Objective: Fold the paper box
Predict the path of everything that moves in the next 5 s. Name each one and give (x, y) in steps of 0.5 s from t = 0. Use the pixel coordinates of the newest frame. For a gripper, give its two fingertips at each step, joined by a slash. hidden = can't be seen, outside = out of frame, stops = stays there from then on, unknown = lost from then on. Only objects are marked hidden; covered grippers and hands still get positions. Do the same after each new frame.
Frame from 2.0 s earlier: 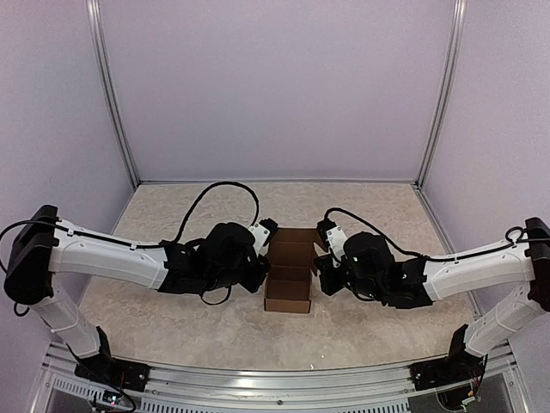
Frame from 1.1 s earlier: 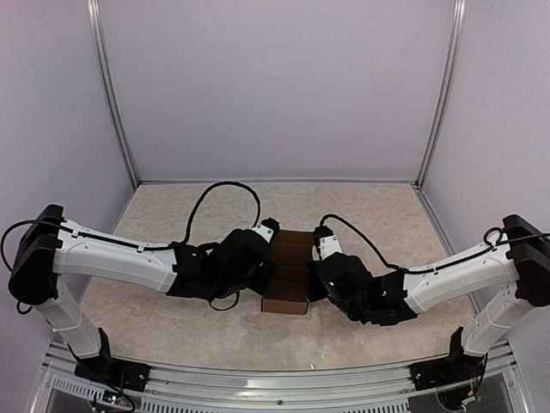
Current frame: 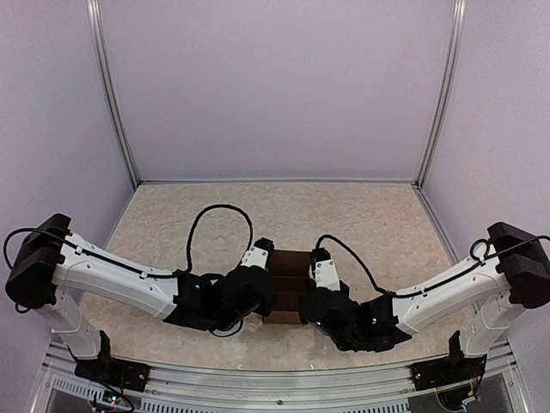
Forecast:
brown cardboard box: (286, 286) (288, 292) (290, 293) (291, 292) (295, 290) (297, 288) (298, 290) (298, 295) (297, 305) stops
robot's left gripper: (268, 280)/(268, 280) (268, 291)/(268, 291) (267, 294)/(267, 294) (265, 297)/(266, 297) (267, 297)/(268, 297) (276, 294)/(276, 294) (271, 292)/(285, 299) (266, 290)/(292, 304) (258, 273)/(288, 289) (248, 275)/(258, 279) (262, 292)/(265, 293)
robot's right gripper: (306, 283)/(306, 283) (307, 294)/(309, 294) (305, 302)/(318, 298) (314, 297)/(331, 292) (305, 256)/(318, 251) (294, 250)/(303, 246) (294, 253)/(303, 251) (297, 269)/(305, 267) (300, 275)/(307, 273) stops

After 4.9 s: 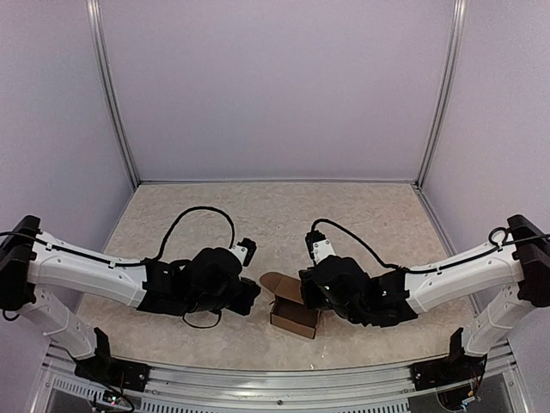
brown cardboard box: (297, 305) (301, 306) (307, 306) (307, 306) (309, 305) stops
robot's left gripper: (256, 289)/(260, 290) (277, 298)/(279, 299) (280, 306)/(282, 307) (273, 305)/(276, 306) (289, 309)/(292, 310) (286, 307)/(291, 309) (266, 288)/(276, 292) (252, 274)/(269, 282) (272, 268)/(289, 281) (287, 273)/(298, 285) (301, 273)/(307, 287)
robot's right gripper: (300, 274)/(307, 271) (302, 274)/(309, 272) (303, 274)/(310, 272) (303, 275)/(311, 273) (305, 275)/(312, 273) (308, 270)/(315, 268) (315, 263)/(323, 261) (338, 255)/(350, 251) (362, 279)/(375, 274) (360, 311)/(371, 306) (357, 316)/(368, 311)

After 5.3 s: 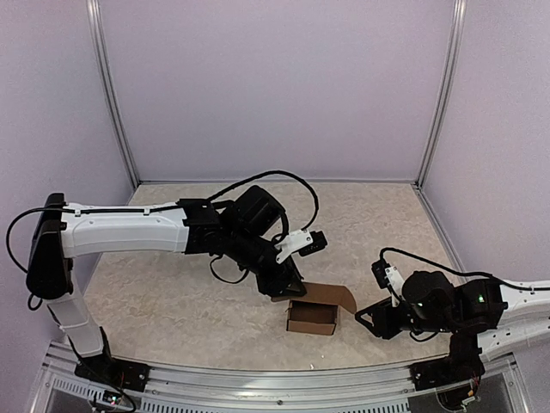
brown cardboard box: (313, 306) (312, 301) (309, 298) (303, 297) (298, 295) (294, 288) (288, 281) (284, 277) (284, 275) (278, 268) (266, 264)
robot's left gripper: (300, 281)/(305, 294) (303, 287)/(303, 288) (296, 289)/(296, 290) (293, 287)/(294, 287) (290, 289)/(290, 289) (287, 282)/(287, 282) (283, 271)/(283, 271) (284, 276)/(284, 276) (288, 283)/(288, 283) (278, 289)/(283, 293) (270, 271)/(284, 282)
robot's right gripper: (356, 315)/(367, 310) (353, 314)/(361, 311) (348, 296)/(348, 296) (328, 299)/(328, 299) (319, 295)/(319, 295) (323, 304)/(323, 304) (305, 303)/(305, 302) (308, 294)/(308, 294) (313, 294)/(313, 294) (315, 291)/(317, 290) (318, 284)/(322, 282)

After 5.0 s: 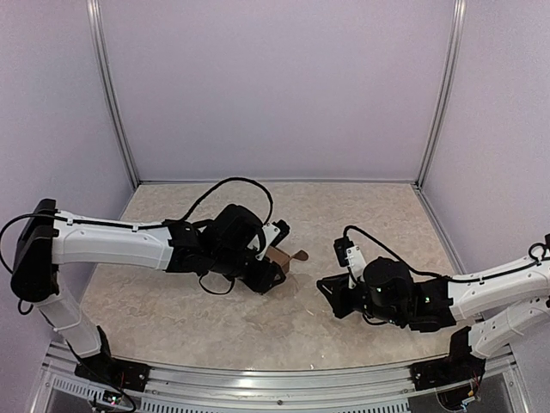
brown cardboard box: (265, 264) (262, 266) (261, 266) (263, 266) (270, 268) (272, 268) (272, 268) (272, 268) (272, 268) (273, 276) (271, 279)
robot's left gripper: (269, 269)/(284, 279) (239, 231)/(257, 240) (238, 243)/(244, 245) (247, 255)/(251, 257) (251, 253)/(255, 255) (252, 254)/(257, 256) (236, 233)/(253, 237) (215, 253)/(234, 252) (221, 263)/(243, 255) (223, 277)/(243, 262) (229, 282)/(248, 266)
robot's right gripper: (318, 284)/(323, 282) (307, 263)/(315, 259) (284, 245)/(292, 240) (277, 256)/(284, 252) (287, 278)/(293, 275) (290, 282)/(296, 279) (290, 236)/(305, 228) (282, 231)/(298, 225) (272, 244)/(284, 242) (277, 256)/(281, 256) (286, 268)/(286, 268)

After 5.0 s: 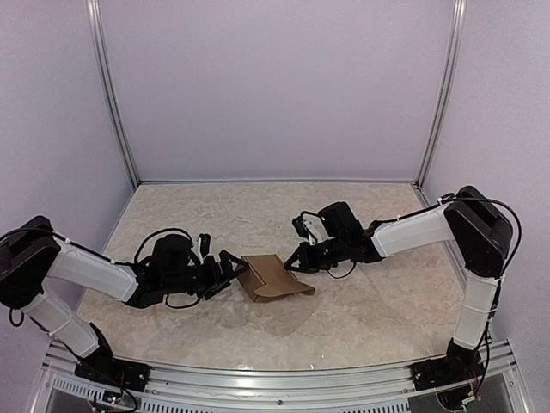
brown cardboard box: (271, 279) (271, 279) (271, 279) (272, 278) (275, 278) (274, 280) (275, 280) (273, 279) (266, 281) (254, 289) (239, 303)
robot's left gripper: (229, 281)/(247, 265) (235, 284)/(252, 266) (239, 281)/(254, 263) (247, 283)/(257, 266) (250, 281)/(257, 267) (248, 285)/(258, 268) (250, 284)/(257, 270) (248, 281)/(254, 267) (246, 276)/(247, 263) (234, 276)/(228, 265) (221, 284)/(211, 276)
robot's right gripper: (286, 267)/(286, 267) (287, 268)/(288, 268) (286, 269)/(286, 269) (287, 269)/(287, 269) (289, 269)/(290, 269) (289, 270)/(289, 270) (290, 267)/(290, 267) (287, 247)/(301, 241) (301, 261)/(315, 224) (308, 307)/(306, 246) (297, 304)/(288, 268)

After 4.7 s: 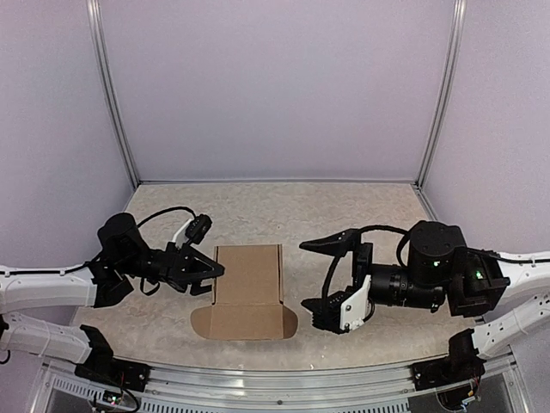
brown cardboard box: (247, 294) (234, 309) (227, 324) (223, 334) (223, 335) (236, 319) (253, 299) (259, 292) stops
robot's left gripper: (229, 280)/(222, 270) (217, 287)/(204, 281) (216, 303)/(202, 299) (212, 309)/(199, 305) (214, 310)/(197, 306) (202, 283)/(194, 279) (181, 253)/(185, 257) (190, 255)/(202, 267) (208, 249)/(218, 259) (214, 259)/(222, 269) (219, 268)/(222, 273)
robot's right gripper: (304, 301)/(303, 245) (286, 317)/(274, 291) (271, 312)/(258, 295) (263, 315)/(253, 305) (262, 316)/(253, 308) (277, 317)/(272, 298) (292, 317)/(289, 286) (295, 321)/(293, 294) (289, 320)/(287, 294) stops

